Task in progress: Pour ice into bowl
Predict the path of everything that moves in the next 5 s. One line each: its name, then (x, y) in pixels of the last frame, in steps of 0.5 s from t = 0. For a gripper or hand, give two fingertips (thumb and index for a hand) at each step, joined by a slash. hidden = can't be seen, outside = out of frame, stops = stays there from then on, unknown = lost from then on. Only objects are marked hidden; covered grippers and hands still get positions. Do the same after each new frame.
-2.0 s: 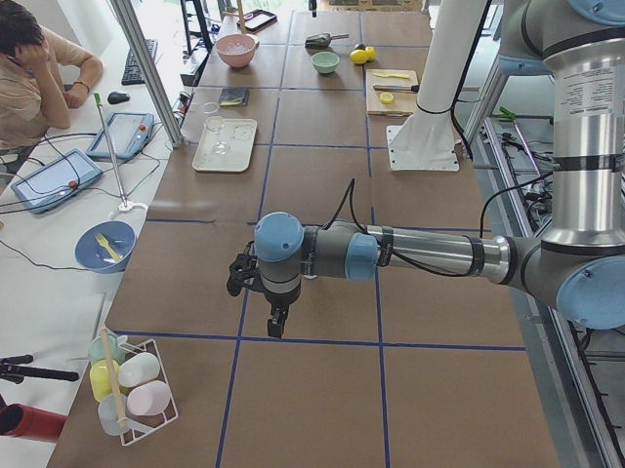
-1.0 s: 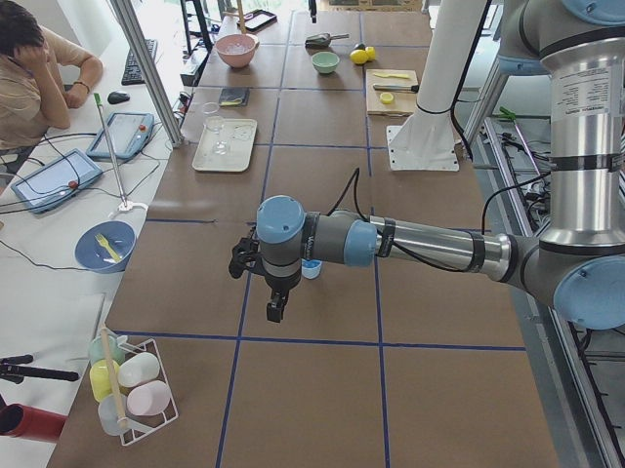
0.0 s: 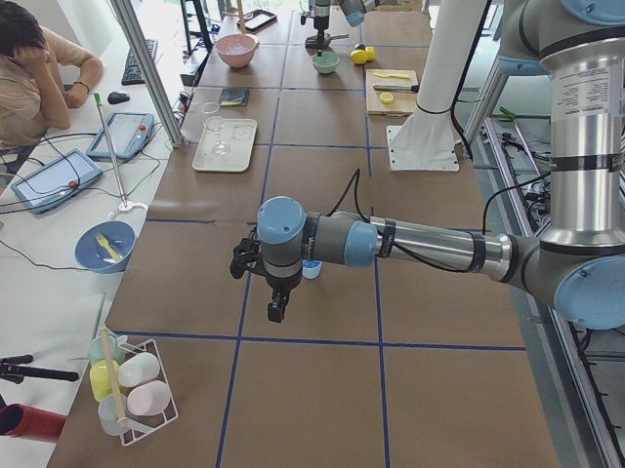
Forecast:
green bowl: (325, 62) (323, 64) (321, 65) (319, 79) (317, 115) (316, 151) (316, 162) stops
robot's left gripper: (280, 316)/(291, 284) (280, 316)/(291, 284) (280, 316)/(291, 283) (280, 315)/(291, 283) (280, 313)/(291, 281) (280, 313)/(292, 280) (282, 312)/(293, 280) (284, 306)/(296, 276) (278, 284)/(295, 258) (282, 275)/(301, 251) (299, 256)/(308, 228)
robot's right gripper: (320, 56)/(321, 49) (326, 63)/(326, 57) (325, 62)/(325, 61) (318, 73)/(319, 73) (320, 121)/(321, 121) (321, 153)/(322, 153) (323, 156)/(324, 156) (313, 148)/(321, 143) (305, 115)/(315, 110) (305, 112)/(315, 107) (299, 106)/(309, 102)

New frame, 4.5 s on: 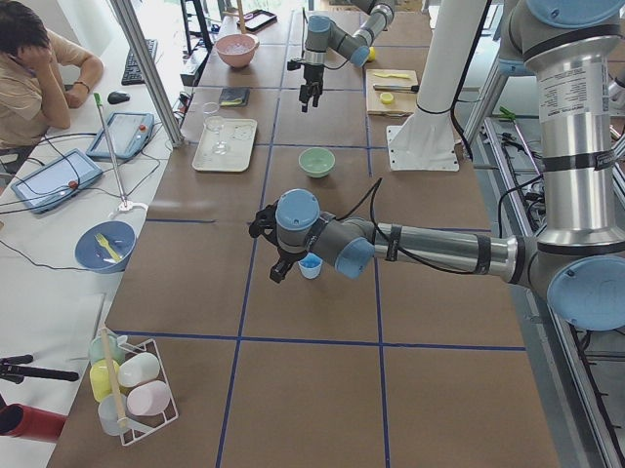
robot's left gripper: (281, 277)/(300, 252) (298, 256)/(308, 229) (310, 265)/(313, 239) (317, 268)/(321, 243) (326, 269)/(330, 245) (328, 273)/(330, 249) (321, 278)/(322, 254) (317, 281)/(319, 258) (315, 283)/(316, 260) (307, 280)/(308, 257) (299, 278)/(300, 257)
robot's right gripper: (305, 112)/(315, 107) (300, 107)/(310, 102) (295, 98)/(305, 94) stops

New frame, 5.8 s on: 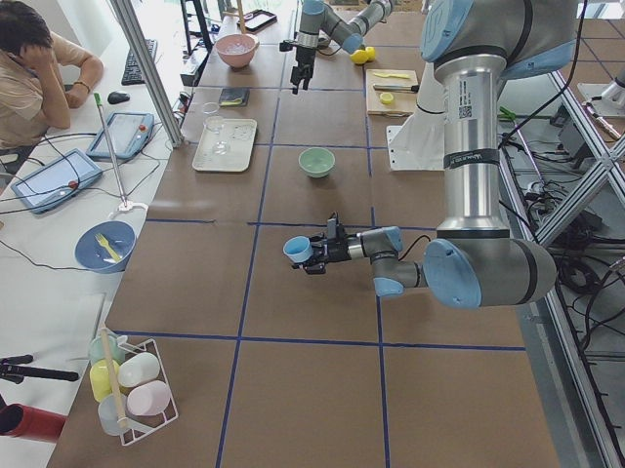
light blue cup: (298, 251) (304, 217) (309, 182) (314, 153) (314, 159) (313, 164) (312, 161) (312, 157) (310, 160) (308, 171) (305, 182)
robot's left gripper: (292, 263)/(294, 248) (290, 213)/(295, 201) (298, 169)/(305, 163) (304, 159)/(311, 159) (304, 161)/(310, 168) (303, 160)/(308, 172) (303, 153)/(307, 168) (302, 147)/(305, 165) (302, 142)/(305, 159) (300, 147)/(304, 162) (294, 185)/(300, 191)

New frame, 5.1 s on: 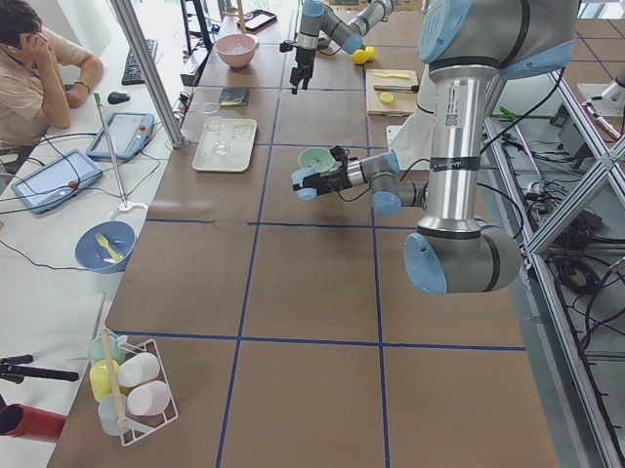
light blue cup: (305, 183) (297, 209) (291, 228) (285, 247) (284, 261) (291, 263) (297, 265) (301, 263) (304, 263) (307, 265) (309, 266)
hand on the left: (19, 48)/(24, 34) (19, 48)/(24, 34) (20, 48)/(25, 34) (20, 48)/(26, 34) (20, 48)/(26, 34) (20, 48)/(26, 34) (21, 48)/(27, 34) (22, 47)/(29, 34) (25, 46)/(32, 33) (30, 44)/(37, 29) (33, 44)/(39, 27)
robot's left gripper: (294, 190)/(301, 195) (292, 227)/(295, 219) (282, 244)/(280, 230) (281, 266)/(277, 250) (281, 280)/(276, 263) (284, 281)/(279, 265) (292, 281)/(288, 264) (297, 278)/(294, 262) (298, 278)/(296, 262) (302, 282)/(298, 259) (307, 283)/(303, 260)

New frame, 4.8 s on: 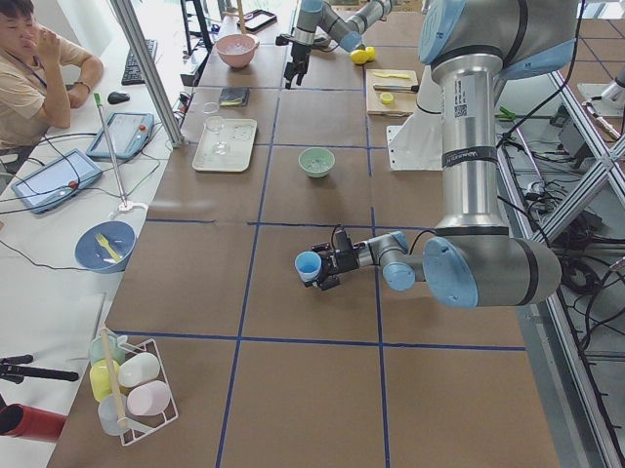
hand on the left: (33, 43)/(39, 26) (34, 45)/(40, 28) (34, 47)/(41, 30) (32, 51)/(39, 33) (33, 51)/(38, 37) (33, 52)/(38, 39) (32, 52)/(38, 39) (36, 51)/(41, 37) (39, 50)/(43, 37) stops
robot's left gripper: (304, 284)/(300, 261) (309, 281)/(305, 258) (310, 270)/(307, 247) (309, 261)/(307, 237) (305, 250)/(308, 227) (289, 245)/(297, 224) (269, 246)/(281, 227) (263, 274)/(277, 251) (273, 297)/(284, 268) (276, 304)/(287, 274) (275, 310)/(286, 279)
robot's right gripper: (288, 89)/(298, 86) (289, 88)/(299, 84) (289, 88)/(299, 85) (290, 89)/(300, 86) (292, 92)/(302, 88) (294, 94)/(304, 90) (295, 95)/(305, 91) (301, 101)/(310, 97) (312, 118)/(320, 113) (314, 141)/(321, 133) (314, 156)/(320, 145)

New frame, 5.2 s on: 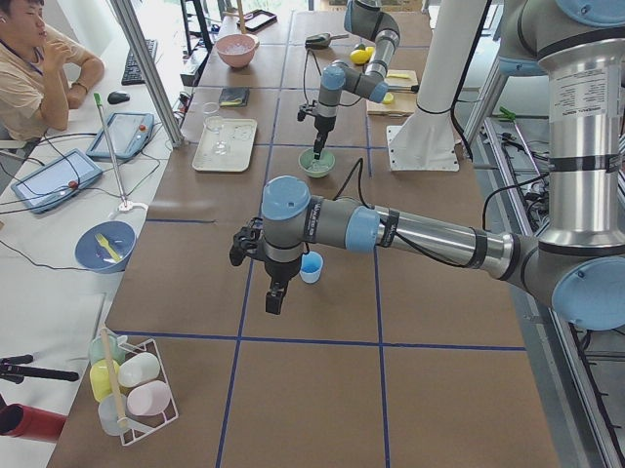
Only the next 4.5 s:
green bowl: (316, 162) (315, 141) (314, 119) (314, 98) (314, 74) (315, 60) (315, 62) stops
hand on the left: (41, 53)/(46, 40) (41, 53)/(46, 41) (41, 54)/(46, 43) (41, 54)/(46, 43) (39, 51)/(45, 40) (35, 50)/(41, 38) (27, 52)/(33, 40) (19, 53)/(25, 42) stops
robot's right gripper: (317, 159)/(322, 148) (319, 156)/(320, 154) (315, 132)/(315, 131) (314, 92)/(314, 91) (312, 63)/(312, 62) (314, 56)/(314, 56) stops

